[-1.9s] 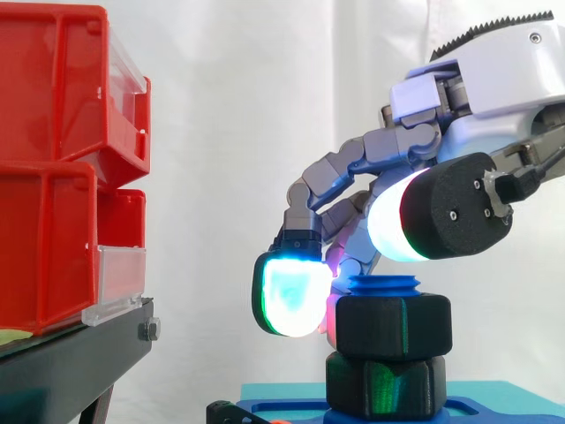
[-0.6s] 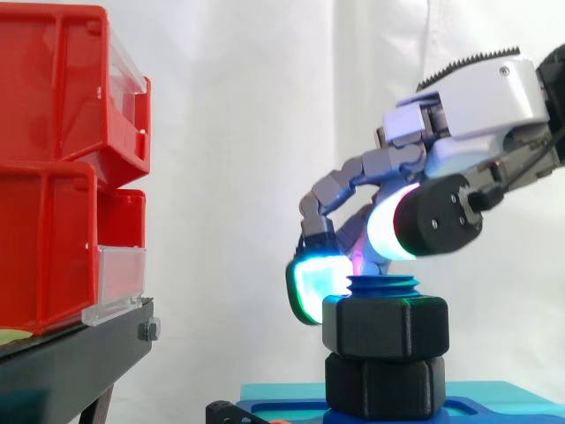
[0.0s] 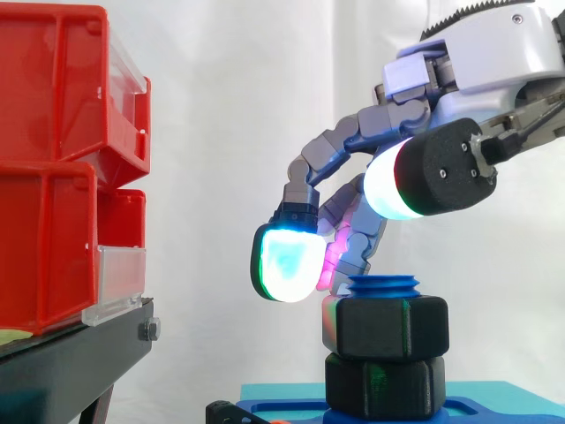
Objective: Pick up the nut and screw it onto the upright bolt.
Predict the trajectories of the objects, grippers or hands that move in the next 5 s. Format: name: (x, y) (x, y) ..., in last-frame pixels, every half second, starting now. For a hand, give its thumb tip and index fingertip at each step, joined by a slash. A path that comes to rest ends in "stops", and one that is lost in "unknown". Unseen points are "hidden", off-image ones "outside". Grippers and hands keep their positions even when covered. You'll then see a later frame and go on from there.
robot hand with glowing fingertips: (369, 190)/(287, 296) (380, 178)/(283, 301) (391, 198)/(280, 316) (392, 206)/(285, 319) (389, 219)/(309, 323) (384, 227)/(335, 330) (369, 193)/(331, 299) (353, 160)/(293, 274) (356, 182)/(283, 299) (365, 206)/(299, 320) (374, 223)/(316, 323)

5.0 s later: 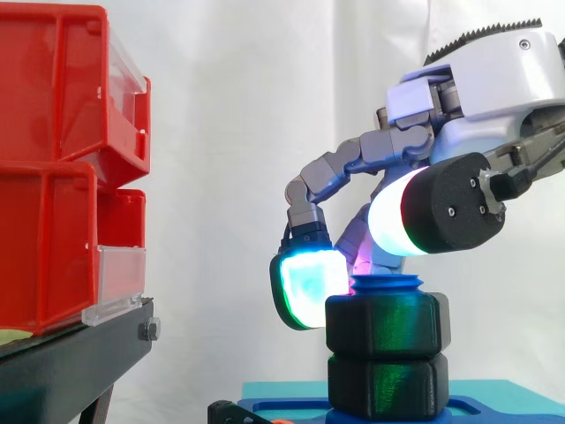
robot hand with glowing fingertips: (374, 223)/(316, 323) (375, 230)/(337, 326) (366, 213)/(333, 310) (353, 178)/(301, 278) (333, 205)/(269, 311) (343, 224)/(293, 334) (350, 230)/(305, 339) (360, 247)/(309, 346) (368, 260)/(316, 351) (366, 254)/(327, 346) (359, 237)/(321, 332)

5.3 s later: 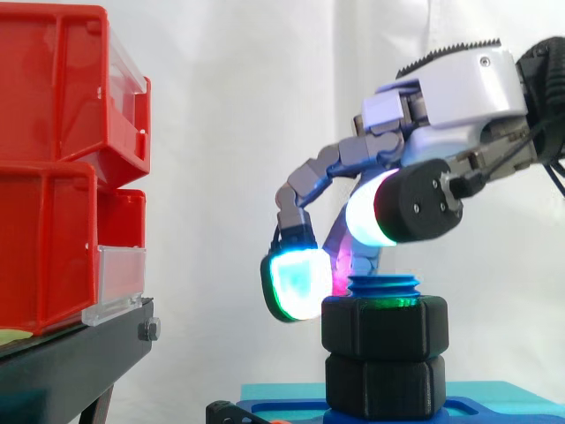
robot hand with glowing fingertips: (351, 216)/(301, 315) (355, 210)/(261, 303) (359, 247)/(245, 333) (370, 246)/(262, 340) (385, 239)/(284, 343) (399, 231)/(304, 341) (401, 233)/(308, 344) (403, 239)/(313, 349) (404, 246)/(317, 357) (408, 234)/(326, 347) (422, 178)/(337, 303)

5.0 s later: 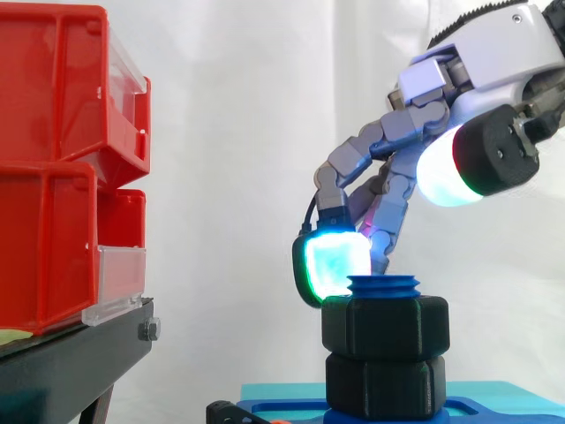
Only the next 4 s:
robot hand with glowing fingertips: (422, 178)/(337, 303) (507, 153)/(416, 251) (541, 117)/(448, 203) (552, 86)/(446, 178) (554, 62)/(428, 169) (533, 26)/(404, 137) (529, 18)/(395, 127) stops

